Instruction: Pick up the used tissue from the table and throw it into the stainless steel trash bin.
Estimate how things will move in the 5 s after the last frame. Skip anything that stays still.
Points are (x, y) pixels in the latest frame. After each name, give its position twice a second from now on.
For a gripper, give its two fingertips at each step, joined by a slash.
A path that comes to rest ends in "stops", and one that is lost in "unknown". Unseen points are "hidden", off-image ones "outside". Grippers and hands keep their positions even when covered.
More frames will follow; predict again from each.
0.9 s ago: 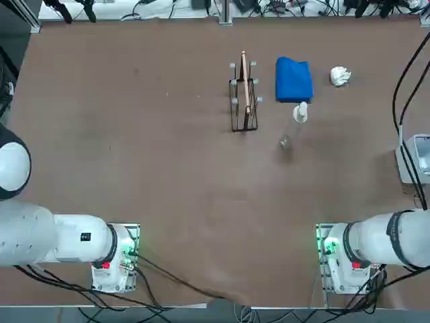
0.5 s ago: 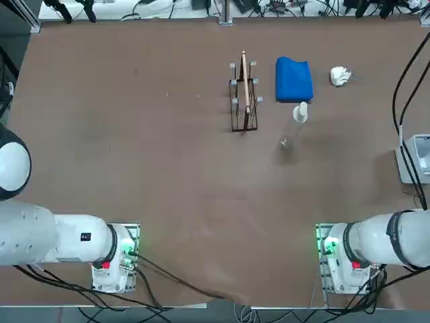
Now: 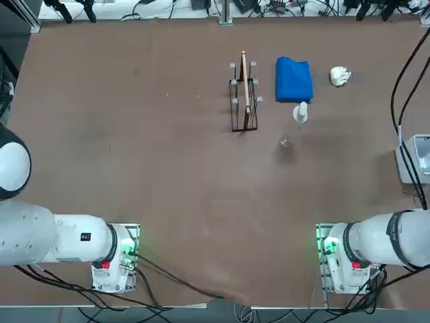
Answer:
crumpled white tissue: (340, 76) (340, 76) (340, 76) (340, 76) (340, 76) (340, 76) (341, 77) (344, 75) (369, 72) (385, 70) hidden
right gripper: (358, 20)/(384, 20) (351, 30)/(374, 30) (345, 43)/(365, 40) (339, 56)/(355, 49) (332, 70)/(346, 61) (331, 80)/(343, 69) (332, 85)/(341, 74) (336, 81)/(342, 72) (362, 77)/(368, 69) (379, 75)/(384, 67) outside

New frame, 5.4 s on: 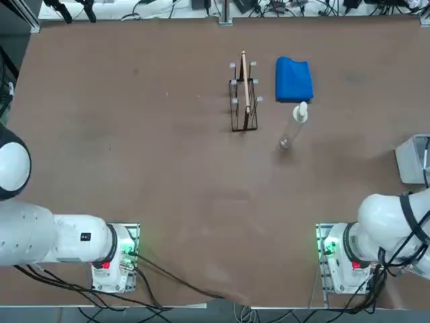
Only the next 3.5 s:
right gripper: outside outside outside outside (405, 36)/(429, 35) (396, 32)/(420, 31) (377, 26)/(401, 24) (358, 19)/(383, 17)

